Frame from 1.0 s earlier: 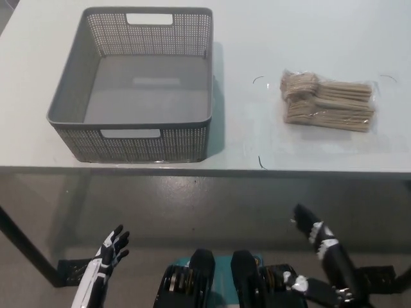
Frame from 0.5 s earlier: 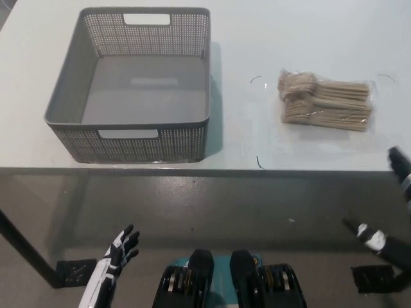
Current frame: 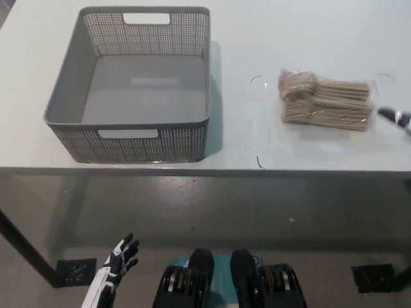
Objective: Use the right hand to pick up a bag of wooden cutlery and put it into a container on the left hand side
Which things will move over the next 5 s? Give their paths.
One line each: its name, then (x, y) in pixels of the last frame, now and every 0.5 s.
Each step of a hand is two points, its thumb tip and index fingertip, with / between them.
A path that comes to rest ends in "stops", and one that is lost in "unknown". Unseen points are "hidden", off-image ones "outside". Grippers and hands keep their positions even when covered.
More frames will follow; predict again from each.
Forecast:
bag of wooden cutlery: (328, 103) (328, 103) (328, 103) (328, 103) (328, 103) (328, 103) (327, 105) (323, 105) (317, 100) (308, 47) hidden
left robot hand: (118, 256)/(132, 234) (118, 258)/(132, 236) (119, 259)/(133, 238) (120, 261)/(135, 240) (120, 262)/(136, 241) (120, 262)/(136, 241) (120, 261)/(136, 240) (121, 258)/(136, 236) stops
right robot hand: (378, 111)/(410, 42) (356, 40)/(395, 0) (346, 51)/(362, 14) (337, 67)/(346, 33) (328, 84)/(333, 49) (323, 103)/(326, 68) (322, 119)/(324, 84) (324, 123)/(322, 89) (319, 119)/(317, 84) (305, 63)/(307, 28) (261, 1)/(266, 0)

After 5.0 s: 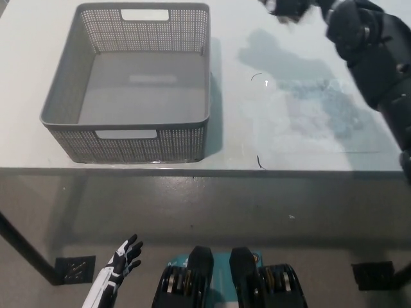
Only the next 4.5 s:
bag of wooden cutlery: hidden hidden (108, 17) (139, 86) (147, 104) stops
left robot hand: (121, 256)/(137, 235) (123, 256)/(139, 235) (127, 255)/(141, 234) (128, 255)/(143, 234) (130, 254)/(145, 233) (132, 256)/(147, 234) (133, 257)/(148, 235) (132, 255)/(147, 234) (131, 255)/(146, 234) (119, 264)/(134, 245)
right robot hand: (261, 1)/(266, 0) (188, 8)/(192, 0) (127, 28)/(129, 0) (126, 45)/(123, 0) (144, 38)/(152, 0) outside (269, 106)/(283, 42) (290, 235)/(306, 167) (295, 250)/(310, 203) (299, 267)/(316, 230)

